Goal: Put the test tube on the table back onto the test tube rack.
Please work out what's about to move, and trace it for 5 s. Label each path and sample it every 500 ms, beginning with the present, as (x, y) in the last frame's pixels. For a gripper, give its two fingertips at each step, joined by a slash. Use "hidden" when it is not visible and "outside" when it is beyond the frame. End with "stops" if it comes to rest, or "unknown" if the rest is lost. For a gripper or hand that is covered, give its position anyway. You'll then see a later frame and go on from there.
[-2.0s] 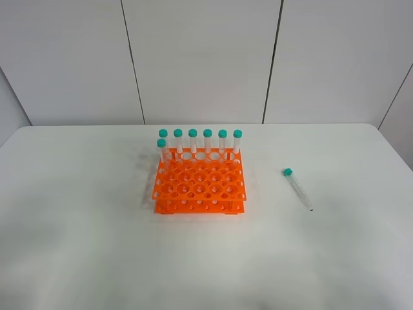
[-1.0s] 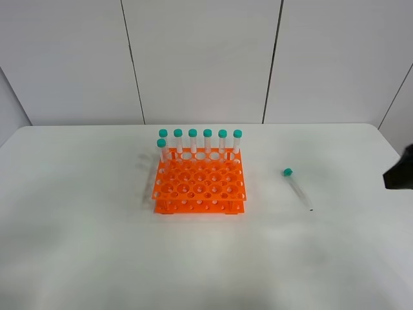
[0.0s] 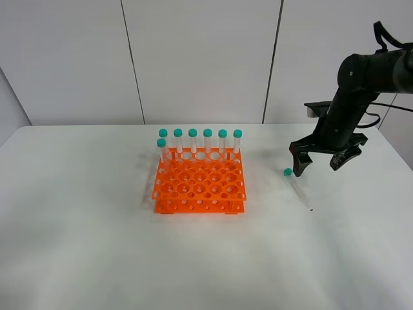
clear test tube with green cap: (298, 189) (298, 189) (298, 189) (298, 189) (298, 189) (298, 189) (298, 189) (299, 187) (304, 178) (312, 165) (308, 163)
right gripper: (297, 176)/(334, 170) (292, 190)/(328, 184) (295, 186)/(332, 179) (291, 188)/(327, 183) (287, 192)/(322, 187) (286, 198)/(319, 193) (287, 198)/(317, 193) (292, 196)/(314, 193) (301, 188)/(315, 185) (311, 176)/(318, 173) (310, 179)/(314, 173)

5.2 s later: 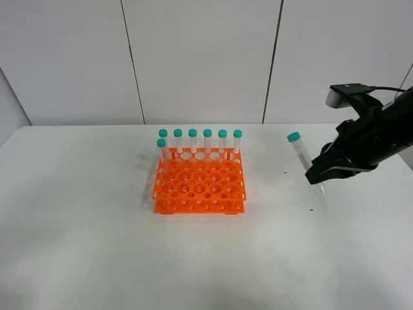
clear test tube with green cap: (307, 163) (249, 158) (214, 157) (209, 147) (209, 146) (209, 146) (210, 148) (213, 152) stops
left gripper: outside outside outside outside (115, 112)/(92, 130) (187, 101)/(169, 121) (211, 107)/(191, 125) (216, 111)/(195, 129) (215, 112)/(195, 128) (212, 114)/(196, 126) (209, 115)/(199, 122)
right gripper: (310, 181)/(312, 173) (253, 177)/(255, 169) (220, 176)/(221, 167) (214, 166)/(216, 159) (213, 165)/(216, 158) (213, 165)/(215, 158) (214, 167)/(216, 159) (217, 170)/(220, 162) stops

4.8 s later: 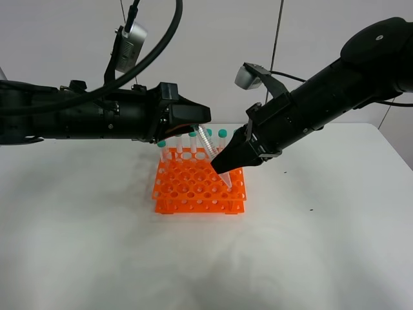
right gripper: (216, 171)/(218, 163) (214, 171)/(218, 163) (206, 172)/(229, 163) (230, 160)/(265, 145) (263, 149)/(305, 134) (303, 138)/(350, 130) (336, 135)/(386, 133) (340, 153)/(391, 150) (390, 251)/(412, 249) outside outside

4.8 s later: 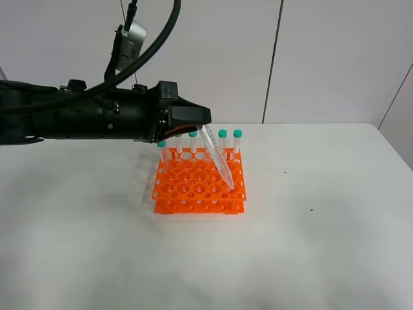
clear test tube with green cap: (216, 154) (215, 144) (182, 125) (147, 119) (164, 128) (184, 135) (182, 137) (181, 146) (179, 148) (179, 150) (179, 152)
left gripper: (210, 116)/(203, 121) (208, 104)/(200, 110) (179, 81)/(172, 88) (150, 100)/(152, 88) (175, 115)/(172, 97) (200, 123)/(193, 105) (199, 125)/(191, 109) (197, 135)/(190, 120) (194, 138)/(186, 123) (191, 139)/(183, 125) (191, 140)/(183, 127)

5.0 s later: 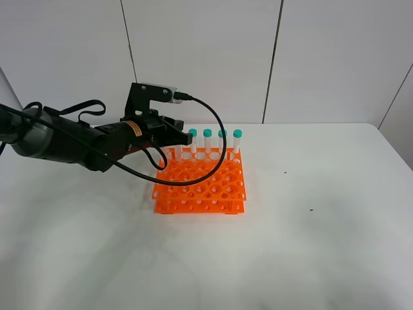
clear test tube with green cap: (179, 151) (179, 157) (178, 161) stops
left gripper: (191, 139)/(183, 126) (192, 149)/(184, 135) (193, 156)/(185, 141) (194, 157)/(185, 143) (193, 153)/(186, 139) (192, 137)/(186, 124) (183, 117)/(179, 107) (165, 133)/(145, 126) (126, 143)/(99, 141) (89, 148)/(61, 149) (54, 166)/(29, 167)

